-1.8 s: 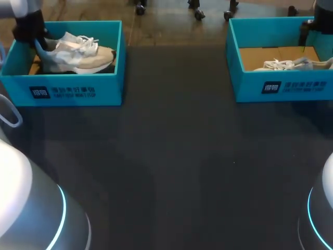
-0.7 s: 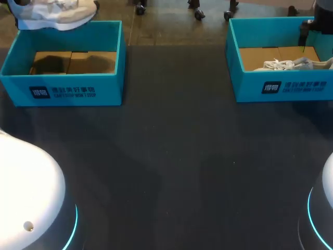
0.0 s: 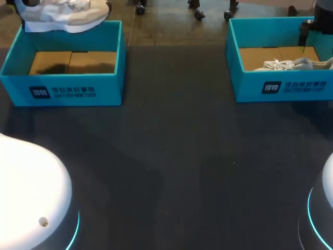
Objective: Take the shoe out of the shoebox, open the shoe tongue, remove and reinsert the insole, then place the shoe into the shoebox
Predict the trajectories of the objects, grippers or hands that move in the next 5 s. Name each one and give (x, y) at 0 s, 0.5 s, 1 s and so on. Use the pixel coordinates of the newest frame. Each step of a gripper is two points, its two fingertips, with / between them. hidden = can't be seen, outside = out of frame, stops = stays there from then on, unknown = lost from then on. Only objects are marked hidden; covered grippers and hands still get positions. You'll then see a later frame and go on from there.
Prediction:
beige and white sneaker: (62, 12) (76, 20) (102, 37) (128, 54) (151, 75) (170, 100) (189, 126) (193, 152) (194, 162) stops
black insole with white logo: hidden hidden hidden hidden hidden hidden (194, 136) (194, 156) (194, 165) stops
robot's left gripper: (22, 12)/(17, 11) (34, 21)/(29, 20) (52, 35)/(47, 34) (78, 54)/(72, 53) (106, 80)/(101, 79) (128, 103)/(122, 103) (142, 127)/(136, 127) (143, 150)/(138, 150) (144, 161)/(139, 161) (152, 163)/(139, 162) (161, 150)/(132, 151)

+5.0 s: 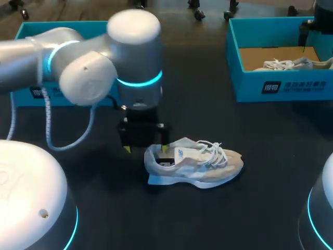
robot's left gripper: (161, 150)/(132, 151) (150, 142)/(120, 145) (144, 143)/(114, 150) (138, 136)/(112, 152) (133, 134)/(113, 154) (126, 137)/(112, 160) (120, 147)/(110, 172) (119, 144)/(114, 168) (133, 149)/(132, 173) (143, 152)/(144, 174) (153, 155)/(154, 177)

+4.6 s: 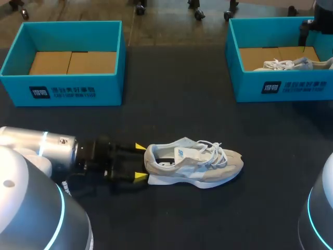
robot's left gripper: (145, 153)/(146, 175) (155, 156)/(156, 177) (163, 157)/(164, 179) (165, 156)/(165, 175) stops
robot's right gripper: (304, 51)/(332, 52) (304, 51)/(332, 52) (304, 51)/(332, 52) (304, 51)/(332, 52) (304, 51)/(332, 52) (287, 54)/(314, 56) (254, 63)/(282, 65) (225, 82)/(253, 84) (202, 111)/(232, 114) (192, 124)/(222, 129) (183, 131)/(214, 132)

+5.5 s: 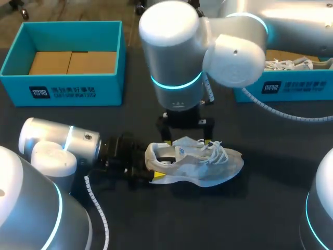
robot's right gripper: (173, 144)/(204, 143) (172, 154)/(201, 151) (173, 160)/(201, 155) (183, 160)/(209, 152) (197, 151)/(204, 148) (214, 149)/(215, 148) (229, 154)/(230, 154) (226, 159)/(243, 157) (218, 147)/(246, 142) (201, 127)/(230, 121) (172, 121)/(199, 106)

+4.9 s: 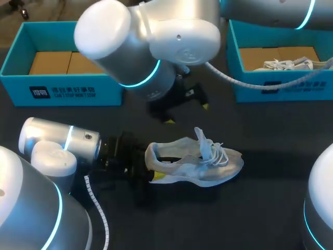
robot's right gripper: (178, 120)/(206, 108) (169, 121)/(180, 111) (175, 134)/(175, 134) (179, 147)/(179, 147) (177, 146)/(177, 146) (183, 151)/(183, 151) (187, 158)/(187, 158) (186, 159)/(186, 159) (186, 163)/(187, 155) (184, 167)/(185, 162) (186, 169)/(186, 169)

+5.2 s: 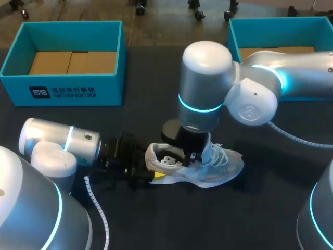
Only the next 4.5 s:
black insole with white logo: (196, 165) (199, 161) (197, 156) (188, 150) (183, 148) (181, 148) (181, 148) (181, 148) (182, 148) (177, 143)
robot's right gripper: (188, 169)/(189, 168) (197, 161)/(197, 160) (195, 151)/(195, 151) (186, 141)/(186, 141) (174, 141)/(174, 140) (174, 141)/(171, 130) (175, 145)/(171, 137) (171, 147)/(168, 142) (168, 149)/(166, 146) (161, 139)/(160, 139)

